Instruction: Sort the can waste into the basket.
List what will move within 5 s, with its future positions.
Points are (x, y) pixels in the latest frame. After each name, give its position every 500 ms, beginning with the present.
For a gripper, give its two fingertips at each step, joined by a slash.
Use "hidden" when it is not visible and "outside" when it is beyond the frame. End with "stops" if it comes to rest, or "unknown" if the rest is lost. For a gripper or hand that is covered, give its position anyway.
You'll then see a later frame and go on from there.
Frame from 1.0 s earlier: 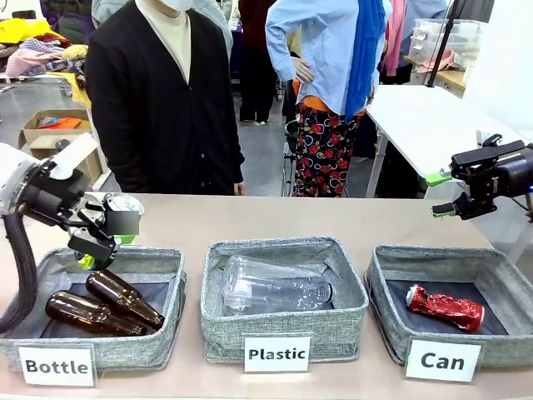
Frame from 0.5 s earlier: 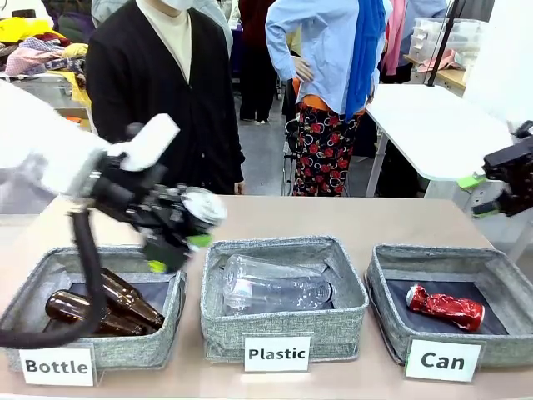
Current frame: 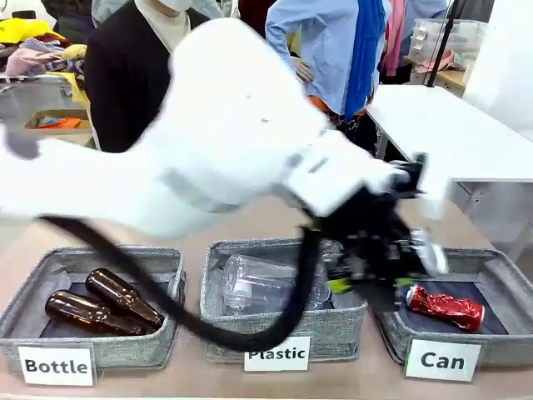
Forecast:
crushed black and silver can: (386, 261) (416, 255) (447, 248) (461, 250) (450, 283) (437, 304) (431, 305) (424, 306) stops
crushed red can: (446, 308) (446, 308) (446, 308) (446, 308) (451, 303) (454, 299) stops
left gripper: (407, 283)/(398, 259) (434, 279)/(425, 256) (460, 276)/(452, 253) (473, 276)/(465, 254) (473, 278)/(462, 257) (415, 257)/(396, 217) (318, 220)/(292, 147) (221, 182)/(188, 77) (142, 192)/(127, 164) (118, 203)/(113, 216) (121, 204)/(115, 217)
right gripper: outside outside outside outside outside outside outside (415, 182)/(421, 207) (392, 177)/(396, 207) (379, 173)/(381, 205) (378, 172)/(380, 204)

